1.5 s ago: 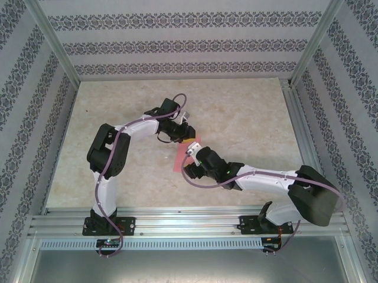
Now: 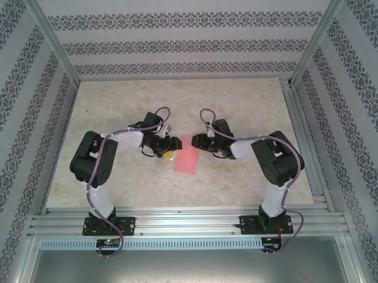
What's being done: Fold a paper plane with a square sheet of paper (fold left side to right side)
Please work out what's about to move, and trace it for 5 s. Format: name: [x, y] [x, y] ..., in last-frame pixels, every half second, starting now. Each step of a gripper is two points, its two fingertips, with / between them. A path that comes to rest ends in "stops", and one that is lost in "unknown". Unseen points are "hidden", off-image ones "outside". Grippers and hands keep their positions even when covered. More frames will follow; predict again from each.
robot's left gripper: [172, 154]/[182, 150] [179, 156]/[184, 153] [182, 155]/[183, 155] [182, 150]/[183, 150] [182, 153]/[182, 152] [182, 152]/[182, 152] [182, 154]/[182, 153] [174, 151]/[182, 147] [185, 141]/[185, 140] [186, 148]/[187, 148] [188, 143]/[190, 142]
robot's right gripper: [192, 142]/[198, 144] [192, 142]/[198, 144] [193, 141]/[199, 143] [182, 161]/[192, 156] [175, 168]/[186, 159] [177, 165]/[183, 160] [181, 163]/[181, 163] [185, 165]/[185, 165] [185, 165]/[185, 165] [190, 160]/[190, 160] [189, 161]/[189, 161]

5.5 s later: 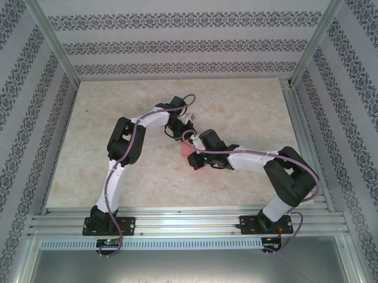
robot's left gripper: [194, 141]/[196, 141] [194, 141]/[195, 141] [194, 141]/[195, 141] [194, 142]/[195, 141] [194, 142]/[195, 141] [194, 142]/[195, 141] [194, 142]/[195, 142] [193, 141]/[195, 141] [177, 130]/[179, 129] [188, 149]/[188, 149] [189, 153]/[189, 153]
robot's right gripper: [188, 161]/[188, 161] [191, 155]/[191, 155] stops

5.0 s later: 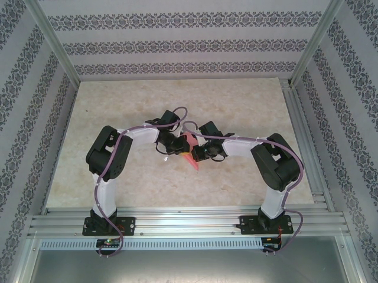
robot's left gripper: [189, 153]/[189, 153] [186, 156]/[186, 155] [186, 156]/[187, 156] [186, 156]/[186, 156] [186, 156]/[186, 156] [188, 158]/[188, 158] [188, 158]/[188, 158] [187, 157]/[188, 157] [189, 153]/[190, 153] [193, 166]/[193, 166] [192, 163]/[192, 163]
robot's right gripper: [193, 157]/[193, 157] [193, 156]/[193, 156] [197, 148]/[201, 148] [187, 159]/[189, 159] [189, 164]/[190, 164] [196, 172]/[198, 172] [200, 169]/[202, 170] [195, 168]/[197, 169] stops

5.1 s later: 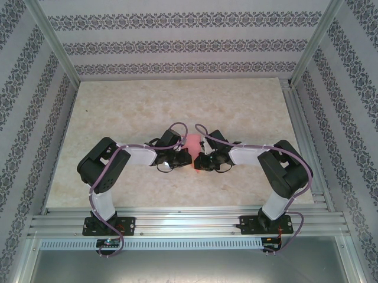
robot's left gripper: [191, 163]/[191, 163] [189, 159]/[190, 159] [183, 149]/[184, 149] [172, 143]/[174, 142] [186, 153]/[186, 153] [189, 157]/[190, 157] [188, 157]/[188, 157] [187, 154]/[187, 154] [176, 146]/[177, 146] [165, 135]/[173, 133] [171, 151]/[179, 146]
robot's right gripper: [195, 169]/[197, 169] [195, 169]/[196, 169] [195, 168]/[196, 169] [195, 167]/[196, 168] [195, 167]/[196, 168] [195, 167]/[196, 168] [195, 168]/[196, 168] [195, 168]/[196, 168] [195, 168]/[196, 168] [197, 161]/[201, 161] [197, 153]/[200, 153]

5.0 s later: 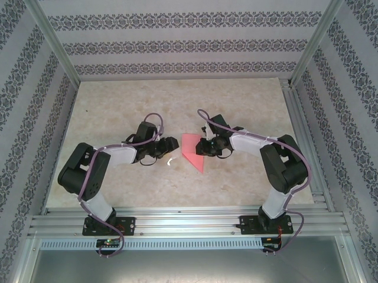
robot's left gripper: [171, 151]/[179, 146] [180, 152]/[186, 148] [180, 150]/[187, 146] [178, 152]/[185, 148] [181, 149]/[187, 146] [184, 147]/[186, 146] [186, 146]/[186, 146] [186, 146]/[186, 146] [184, 145]/[187, 144] [183, 148]/[188, 145] [185, 148]/[185, 148]
robot's right gripper: [197, 153]/[200, 153] [198, 154]/[200, 155] [197, 154]/[200, 155] [198, 150]/[202, 150] [200, 146]/[206, 147] [193, 159]/[201, 158] [189, 163]/[198, 160] stops

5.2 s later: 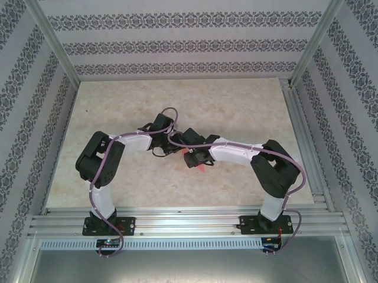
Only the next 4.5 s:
robot's left gripper: [185, 148]/[186, 148] [186, 147]/[186, 147] [176, 149]/[184, 145] [175, 148]/[178, 146] [181, 150]/[181, 150] [181, 151]/[181, 151] [181, 151]/[181, 151] [181, 151]/[182, 151] [177, 152]/[179, 151] [173, 151]/[179, 146]
robot's right gripper: [190, 162]/[197, 158] [193, 161]/[198, 159] [191, 159]/[192, 159] [190, 162]/[191, 161] [189, 162]/[190, 162] [188, 161]/[190, 160] [188, 154]/[190, 154] [188, 153]/[192, 153] [188, 158]/[188, 158] [187, 159]/[188, 159]

